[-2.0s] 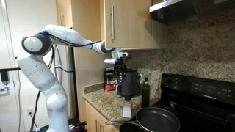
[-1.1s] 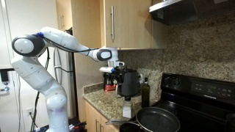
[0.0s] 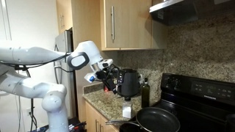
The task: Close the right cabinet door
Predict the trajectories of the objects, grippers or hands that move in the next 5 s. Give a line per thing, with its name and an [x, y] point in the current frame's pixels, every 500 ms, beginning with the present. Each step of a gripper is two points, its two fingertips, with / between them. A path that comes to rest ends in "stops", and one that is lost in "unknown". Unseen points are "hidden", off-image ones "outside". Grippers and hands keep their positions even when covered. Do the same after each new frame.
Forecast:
gripper: [116, 91]/[110, 88] [118, 88]/[114, 84] [122, 66]/[120, 61] [122, 52]/[121, 47] [122, 49]/[119, 44] [121, 48]/[115, 43] [116, 51]/[108, 46] [117, 47]/[109, 43] [116, 44]/[106, 40] [115, 44]/[106, 40] [110, 50]/[102, 46]

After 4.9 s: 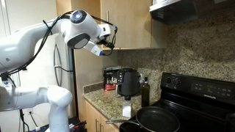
gripper: [113, 47]/[104, 42] [110, 50]/[101, 46] [114, 43]/[104, 40] [111, 45]/[101, 43] [109, 47]/[99, 46] [111, 46]/[101, 44] [111, 40]/[101, 40] [108, 44]/[98, 45] [107, 48]/[96, 49] [106, 45]/[96, 47] [106, 46]/[96, 49]

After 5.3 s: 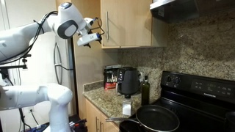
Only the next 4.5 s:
wooden cabinet door with metal handle: [127, 22] [127, 22] [127, 22] [127, 22] [127, 22] [129, 22] [131, 22] [132, 22] [134, 23] [136, 23]
gripper: [101, 43]/[91, 47] [91, 30]/[84, 37] [90, 24]/[84, 32] [88, 20]/[82, 28] [102, 18]/[96, 23] [108, 23]/[101, 26] [108, 27]/[101, 29] [113, 31]/[106, 32] [114, 33]/[108, 35] [118, 29]/[112, 31]

